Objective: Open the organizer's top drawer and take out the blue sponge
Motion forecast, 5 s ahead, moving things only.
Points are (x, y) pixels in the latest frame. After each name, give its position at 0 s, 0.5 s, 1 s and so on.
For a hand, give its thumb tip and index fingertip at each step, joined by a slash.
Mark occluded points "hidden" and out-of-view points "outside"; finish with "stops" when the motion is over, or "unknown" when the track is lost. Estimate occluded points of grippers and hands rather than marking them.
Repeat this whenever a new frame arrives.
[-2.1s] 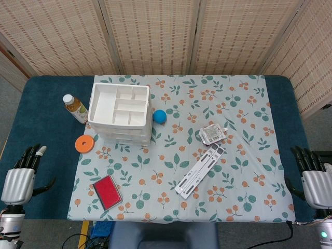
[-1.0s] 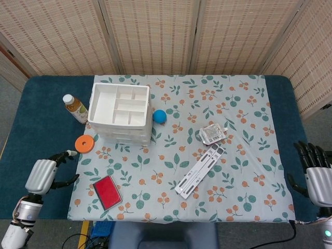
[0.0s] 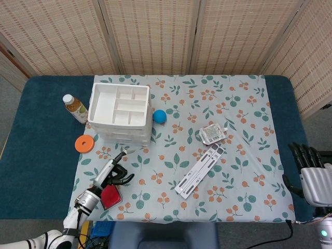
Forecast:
left robot hand: (133, 175)/(134, 151) (135, 164)/(133, 143) (133, 155)/(129, 138) (129, 150)/(125, 135) (129, 147)/(125, 132) (128, 145)/(125, 131) (130, 143)/(125, 131) (130, 141)/(125, 132) (129, 143)/(125, 135) (129, 148)/(125, 140) (128, 159)/(125, 146)
right robot hand: (284, 175)/(289, 145) (285, 175)/(291, 145) (286, 176)/(293, 145) (287, 176)/(294, 146) (287, 176)/(295, 147) (288, 176)/(294, 146) (289, 177)/(295, 147) (290, 178)/(297, 148) (290, 177)/(296, 147) (288, 177)/(295, 148) (291, 176)/(298, 145)

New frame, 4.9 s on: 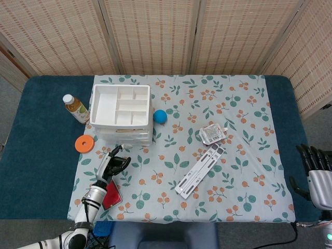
clear plastic organizer drawer: (122, 122) (122, 122) (122, 122) (122, 122) (122, 122) (122, 127) (122, 132) (124, 138) (124, 141) stops
blue sponge: hidden hidden hidden hidden hidden (117, 129) (117, 134) (117, 139) (118, 142) stops
small black item: hidden hidden hidden hidden hidden hidden (136, 131) (141, 139) (143, 143) stops
small wooden stick: (126, 130) (126, 130) (126, 130) (126, 130) (126, 131) (126, 135) (126, 142) (129, 151) (129, 154) stops
left robot hand: (130, 158)/(126, 146) (121, 163)/(121, 145) (113, 153)/(112, 132) (114, 150)/(113, 131) (116, 153)/(116, 132) (117, 154)/(115, 137) (117, 159)/(116, 143) (117, 164)/(117, 148) (118, 168)/(118, 151) (116, 166)/(118, 148) (112, 155)/(116, 139)
right robot hand: (290, 177)/(297, 146) (292, 174)/(299, 144) (292, 175)/(299, 144) (294, 176)/(302, 145) (295, 177)/(303, 146) (295, 176)/(302, 146) (295, 177)/(302, 146) (296, 177)/(303, 146) (297, 177)/(305, 146) (299, 175)/(307, 144) (302, 173)/(310, 140)

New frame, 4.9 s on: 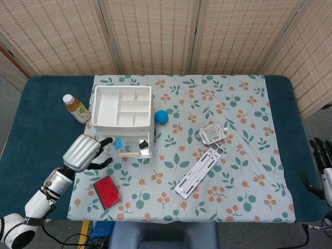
blue sponge: (118, 143) (118, 143) (118, 143) (118, 143) (118, 143) hidden hidden hidden (121, 146) (117, 145) (119, 158)
left robot hand: (112, 159)/(115, 142) (112, 146)/(120, 133) (116, 147)/(127, 139) (117, 147)/(128, 140) (117, 148)/(126, 140) (118, 148)/(126, 141) (118, 148)/(125, 141) (119, 149)/(125, 141) (119, 150)/(126, 142) (116, 149)/(124, 141) (117, 161)/(126, 154)

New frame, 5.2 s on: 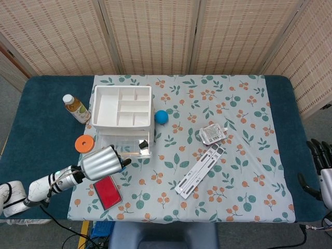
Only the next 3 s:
blue sponge: (122, 166) hidden hidden hidden (139, 174) stops
left robot hand: (120, 169)/(128, 163) (136, 181)/(144, 177) (136, 178)/(145, 175) (133, 184)/(144, 176) (115, 179)/(121, 166) (77, 166)/(73, 150) (51, 170)/(45, 153)
right robot hand: (299, 174)/(308, 142) (301, 174)/(309, 142) (300, 174)/(309, 142) (300, 173)/(308, 141) (298, 174)/(305, 142) (287, 176)/(291, 145) (276, 177)/(276, 147)

